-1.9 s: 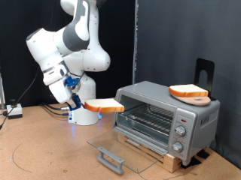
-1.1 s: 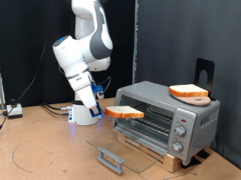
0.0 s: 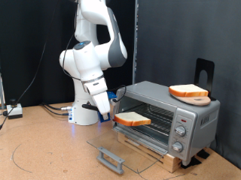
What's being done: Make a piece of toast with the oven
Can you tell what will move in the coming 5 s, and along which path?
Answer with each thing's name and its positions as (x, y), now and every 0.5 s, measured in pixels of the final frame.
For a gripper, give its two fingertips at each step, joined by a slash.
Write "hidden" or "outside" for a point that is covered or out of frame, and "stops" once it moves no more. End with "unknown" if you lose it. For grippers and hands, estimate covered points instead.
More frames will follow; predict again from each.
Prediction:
slice of bread: (132, 119) (132, 119) (138, 115) (143, 111) (147, 111) (142, 114) (137, 118) (139, 118) (143, 116) (149, 114) (150, 115)
metal spatula with black handle and blue grip block: (111, 117) (107, 116) (114, 113) (121, 110) (125, 110) (119, 113) (108, 117) (107, 118) (112, 117) (119, 114) (117, 116)
gripper: (106, 118)/(104, 114) (102, 118)/(100, 114) (105, 116)/(103, 113) (116, 111)/(113, 108) (121, 111)/(118, 108) (117, 113)/(114, 109) (99, 118)/(98, 114) (99, 119)/(98, 115) (107, 118)/(104, 115) (115, 115)/(112, 112) (112, 117)/(109, 114)

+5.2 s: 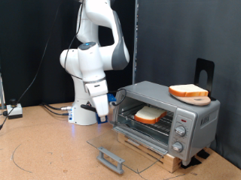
metal spatula with black handle and blue grip block: (109, 118) (103, 121) (102, 114) (100, 94) (103, 81) (112, 76) (123, 73) (136, 73) (148, 72) (153, 78) (157, 83)
gripper: (103, 120)/(101, 116) (96, 123)/(96, 118) (96, 115)/(96, 111) (97, 97)/(97, 93) (93, 84)/(92, 81) (103, 82)/(102, 78) (120, 74)/(116, 71) (132, 71)/(128, 68) (146, 74)/(143, 71) (153, 86)/(149, 83) (156, 88)/(150, 82)

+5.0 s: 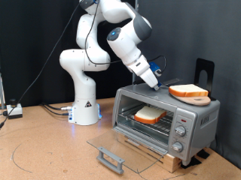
gripper: (156, 88)/(150, 82) (155, 78)/(149, 72) (151, 74)/(145, 67) (137, 81)/(136, 73) (118, 83)/(120, 74) (105, 84)/(107, 75) (99, 90)/(109, 75) (98, 90)/(106, 72) (84, 103)/(95, 84) (85, 106)/(95, 87) (82, 116)/(92, 97)

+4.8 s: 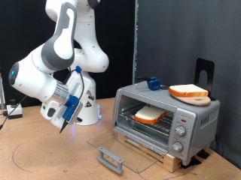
glass oven door with grey handle: (124, 151) (124, 151) (124, 151) (124, 151) (124, 151) (124, 151) (124, 149) (125, 145) (129, 134) (135, 125) (138, 122)
gripper: (81, 119)/(92, 100) (81, 112)/(89, 92) (76, 119)/(84, 99) (74, 134)/(83, 115) (73, 147)/(82, 128) (80, 150)/(88, 132) (95, 147)/(102, 129) (97, 134)/(101, 115) (98, 119)/(101, 100) (106, 108)/(107, 89) (115, 97)/(115, 79)

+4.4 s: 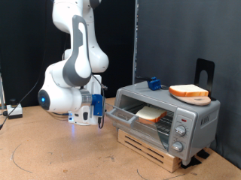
glass oven door with grey handle: (134, 125) (138, 123) (141, 120) (144, 118) stops
gripper: (105, 110)/(106, 91) (113, 99)/(113, 81) (114, 98)/(116, 80) (109, 103)/(112, 85) (104, 109)/(109, 90) (98, 117)/(104, 96) (106, 119)/(111, 97) (115, 124)/(119, 102) (120, 127)/(122, 105) (131, 139)/(135, 116) (135, 142)/(137, 119)

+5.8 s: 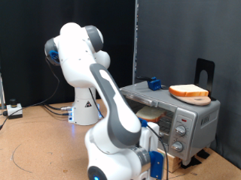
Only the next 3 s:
gripper: (159, 160)/(161, 138) (172, 160)/(174, 140) (176, 160)/(179, 139) (176, 154)/(177, 145) (176, 150)/(176, 147) stops

